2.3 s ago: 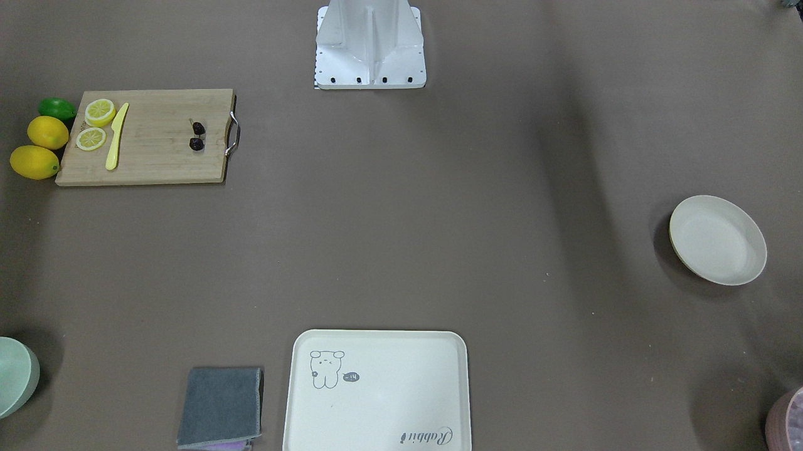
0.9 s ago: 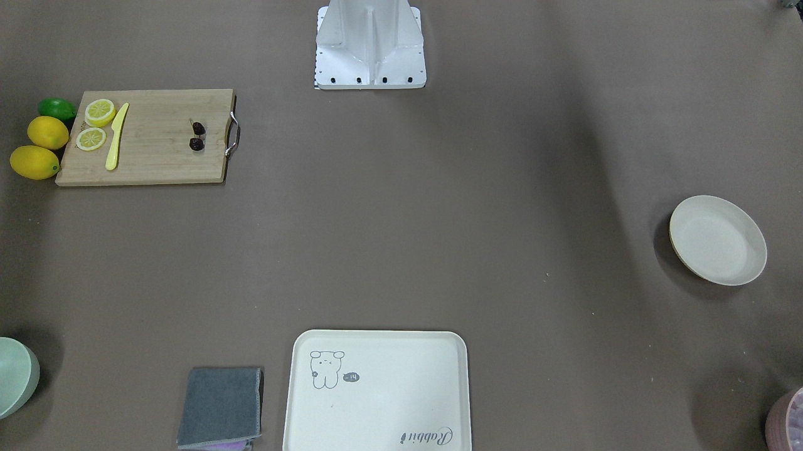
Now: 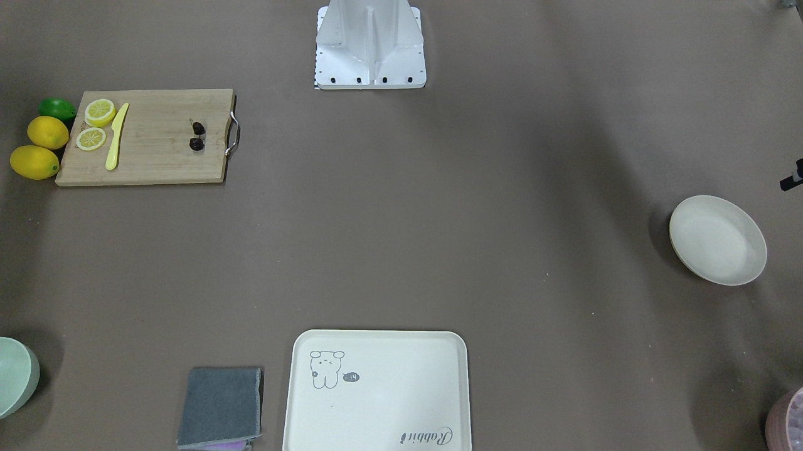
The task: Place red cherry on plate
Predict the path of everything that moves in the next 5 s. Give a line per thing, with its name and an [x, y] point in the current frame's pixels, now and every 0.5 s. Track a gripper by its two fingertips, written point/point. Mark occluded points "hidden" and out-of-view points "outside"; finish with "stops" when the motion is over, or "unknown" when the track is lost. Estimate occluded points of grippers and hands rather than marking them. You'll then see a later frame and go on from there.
round cream plate: [718, 239] [718, 239] [718, 239] [718, 239] [718, 239] [718, 239] [718, 239] [716, 230] [713, 221] [708, 213] [671, 208]
robot's left gripper: outside/[781, 188] outside/[769, 209] [788, 231]/[753, 217] [790, 234]/[754, 220] [785, 235]/[749, 221] [773, 234]/[738, 224] [766, 229]/[734, 220] [761, 225]/[734, 218] [759, 224]/[736, 218] [746, 220]/[744, 219] [733, 216]/[731, 215]

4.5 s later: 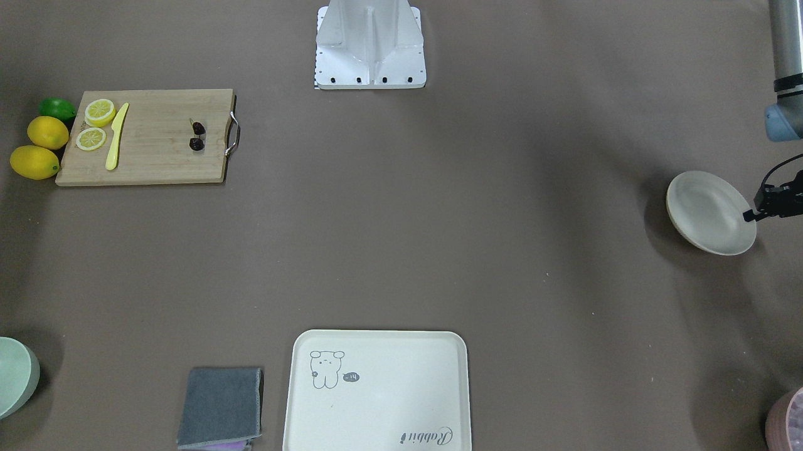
round cream plate: [711, 213] [674, 208] [637, 203] [588, 200] [456, 205] [389, 201] [381, 204] stops
robot's left gripper: [747, 220]/[744, 219] [735, 217]/[734, 216] [703, 205]/[702, 205] [633, 207]/[632, 206] [495, 214]/[494, 213] [435, 203]/[433, 203] [432, 214]/[431, 214] [424, 210]/[422, 209] [440, 212]/[412, 204] [525, 212]/[486, 197] [694, 207]/[657, 186]

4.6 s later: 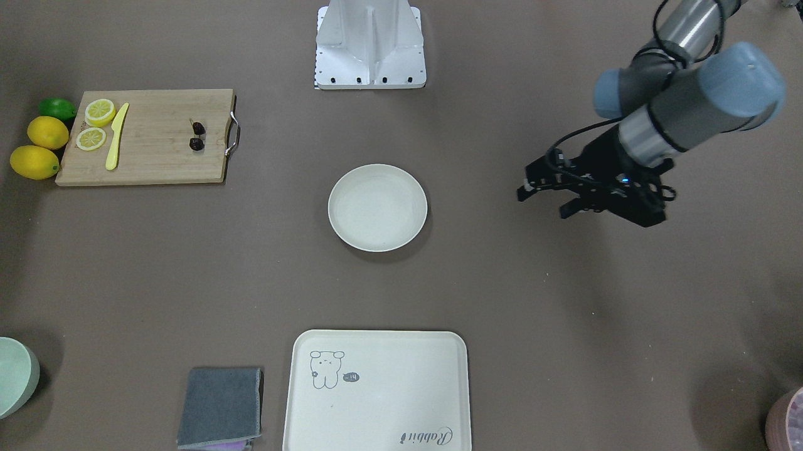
robot's left gripper: [558, 214]/[519, 197] [708, 205]/[671, 183] [738, 200]/[702, 178] [744, 187]/[710, 165] outside/[778, 168] outside outside outside outside outside outside
robot's right gripper: outside outside outside outside outside outside [58, 122]/outside [183, 112]/[129, 108] [213, 120]/[168, 115] [214, 144]/[178, 141] [206, 140]/[175, 138]

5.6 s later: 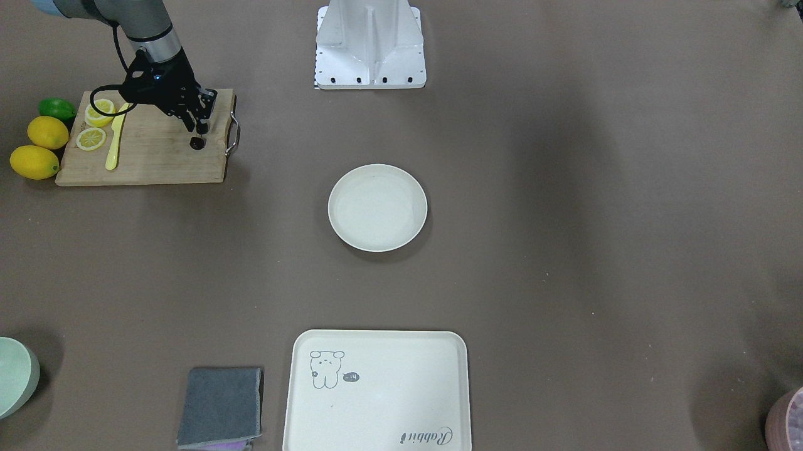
pair of dark red cherries: [199, 135] [199, 133] [204, 128] [223, 116] [278, 130] [328, 165] [365, 199] [387, 221] stops
robot's right gripper: [205, 132]/[193, 131] [200, 131]/[195, 130] [197, 125]/[195, 125] [200, 104]/[198, 103] [278, 120]/[275, 120] [351, 167]/[349, 167] [390, 205]/[388, 205] [386, 215]/[384, 215] [386, 216]/[382, 216] [401, 181]/[360, 174] [321, 144]/[267, 139]

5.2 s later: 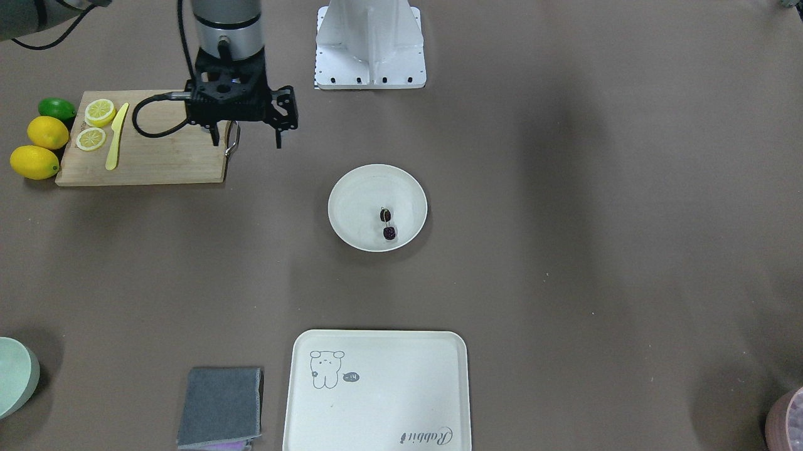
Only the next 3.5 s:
robot's left gripper: outside outside outside outside outside/[795, 212] outside outside outside
robot's right gripper: [277, 146]/[220, 144] [155, 173]/[89, 179] outside outside outside outside outside outside

